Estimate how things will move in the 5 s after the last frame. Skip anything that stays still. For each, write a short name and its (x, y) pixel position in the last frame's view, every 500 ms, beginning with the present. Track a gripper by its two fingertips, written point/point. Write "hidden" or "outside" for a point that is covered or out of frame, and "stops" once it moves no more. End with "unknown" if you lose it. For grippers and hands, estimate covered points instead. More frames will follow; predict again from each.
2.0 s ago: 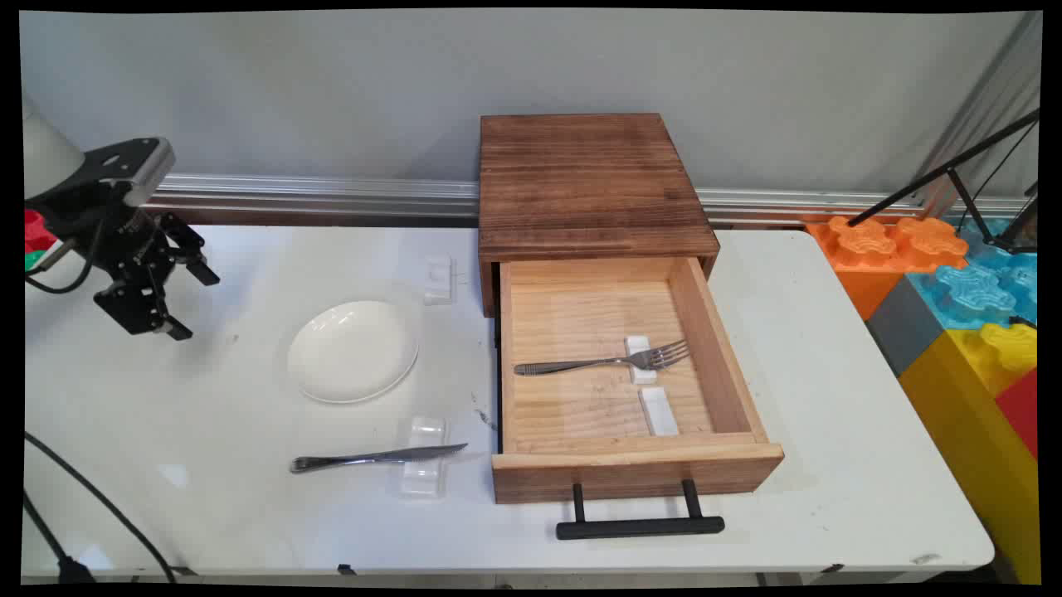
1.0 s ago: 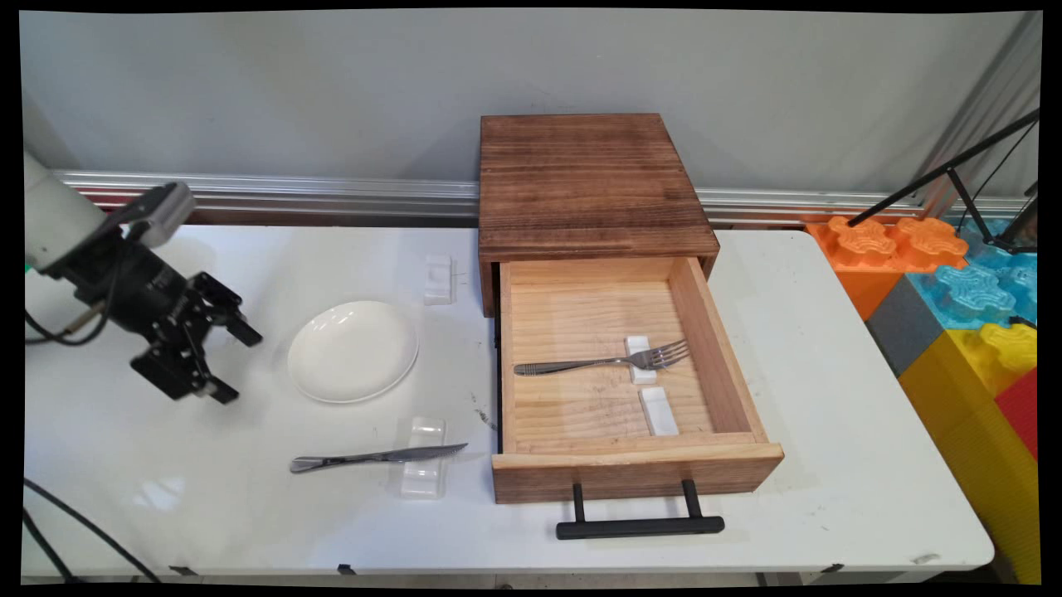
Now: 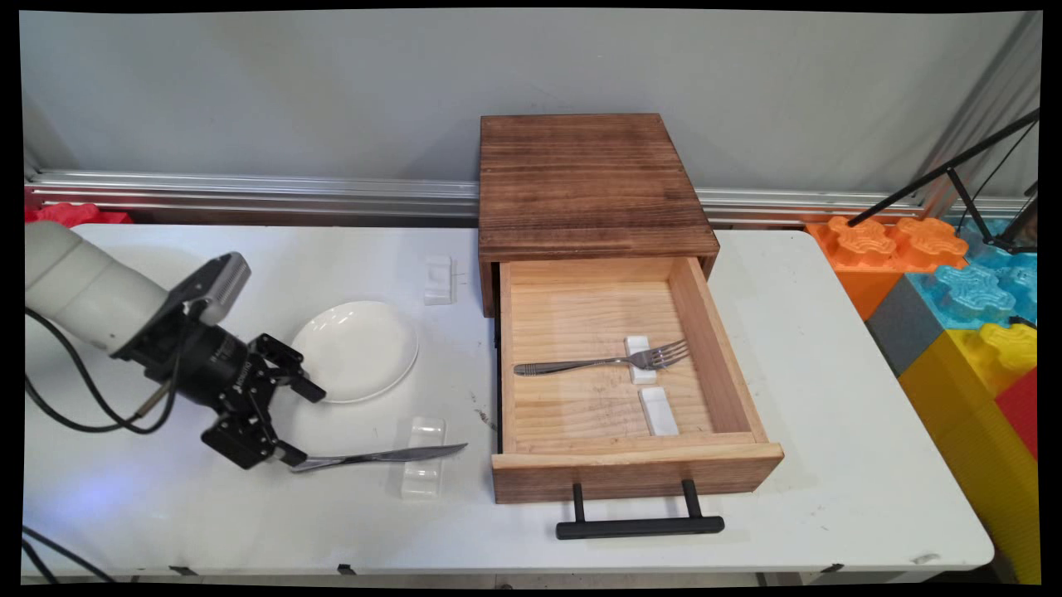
silver table knife: (378, 456) (378, 456) (378, 456) (378, 456) (378, 456) (377, 456) (373, 456) (370, 456) (360, 442) (354, 405) (372, 373)
black robot gripper: (322, 396)/(302, 461) (339, 406)/(319, 472) (356, 415)/(336, 482) (371, 424)/(352, 490) (376, 432)/(361, 487) (379, 440)/(367, 482) (374, 445)/(366, 475) (370, 451)/(365, 468) (361, 438)/(357, 452) (356, 402)/(351, 415) (373, 371)/(366, 385)

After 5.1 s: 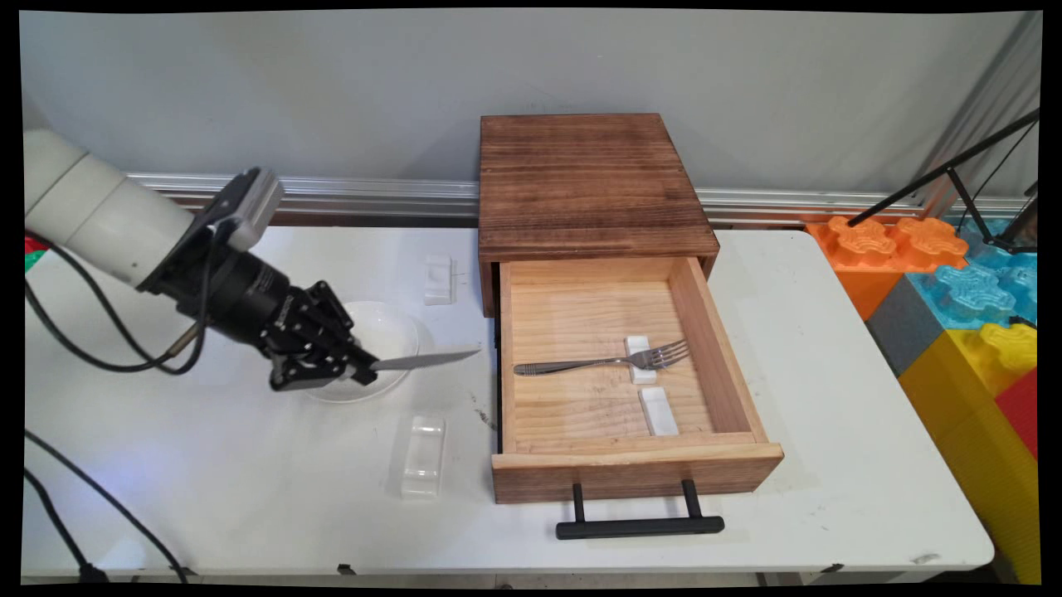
silver table knife: (378, 365) (438, 352) (498, 339) (556, 329) (600, 335) (620, 353) (625, 375) (623, 390) (618, 399) (616, 405) (615, 414)
black robot gripper: (378, 363)/(372, 378) (436, 351)/(431, 366) (495, 338)/(490, 353) (551, 328)/(548, 344) (597, 333)/(594, 349) (622, 352)/(619, 367) (626, 373)/(625, 388) (627, 386)/(625, 401) (624, 396)/(623, 411) (622, 402)/(621, 416) (615, 397)/(618, 427)

